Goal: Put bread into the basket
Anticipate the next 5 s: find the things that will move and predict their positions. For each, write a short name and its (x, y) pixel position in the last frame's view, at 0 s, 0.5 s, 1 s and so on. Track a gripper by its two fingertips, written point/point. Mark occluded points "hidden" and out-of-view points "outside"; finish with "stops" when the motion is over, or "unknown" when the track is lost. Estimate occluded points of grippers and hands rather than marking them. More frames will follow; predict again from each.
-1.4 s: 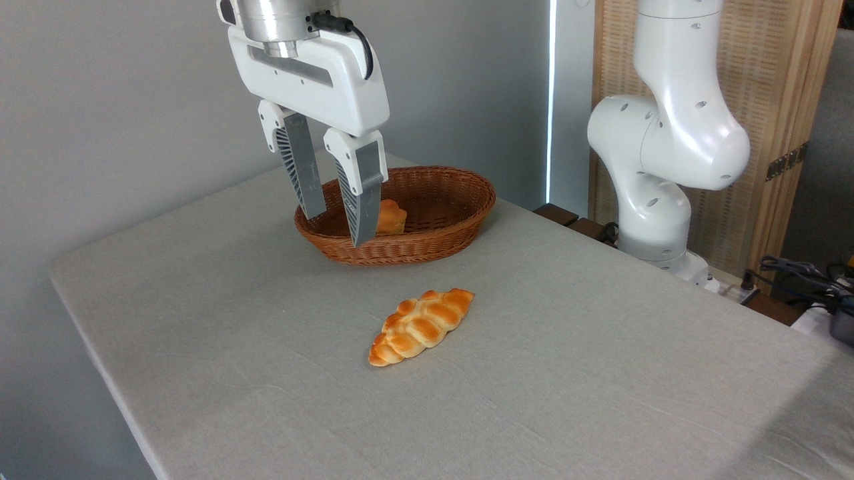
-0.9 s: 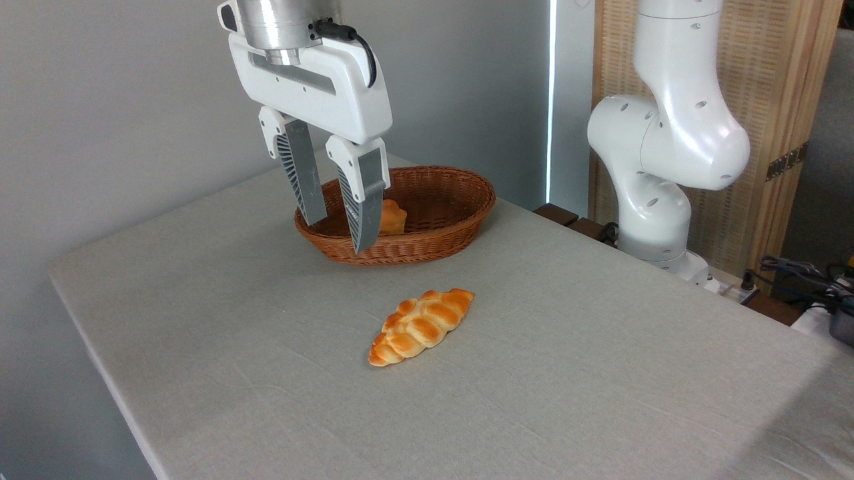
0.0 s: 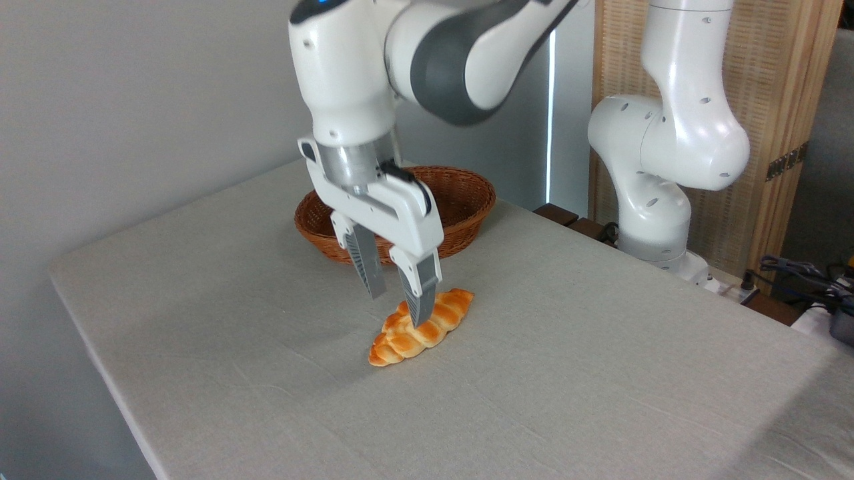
braided bread loaf: (420, 325) (420, 325) (420, 325) (413, 320) (400, 311) (372, 222) (400, 193) (409, 208) stops
robot gripper: (375, 299)/(416, 328) (390, 310)/(429, 336) (399, 319)/(433, 342) (395, 316)/(423, 336) (387, 307)/(409, 324) (365, 223)/(375, 234) (394, 197)/(399, 207) (402, 201)/(412, 214) (364, 182)/(382, 206) (304, 168)/(334, 201) (297, 190)/(337, 218)

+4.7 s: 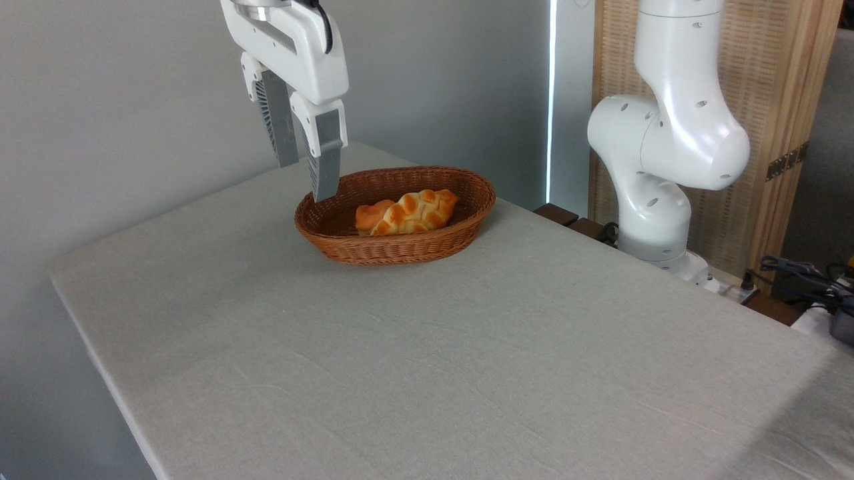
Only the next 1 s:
robot gripper: (283, 168)/(318, 203) (307, 204)/(350, 228) (299, 204)/(339, 232)

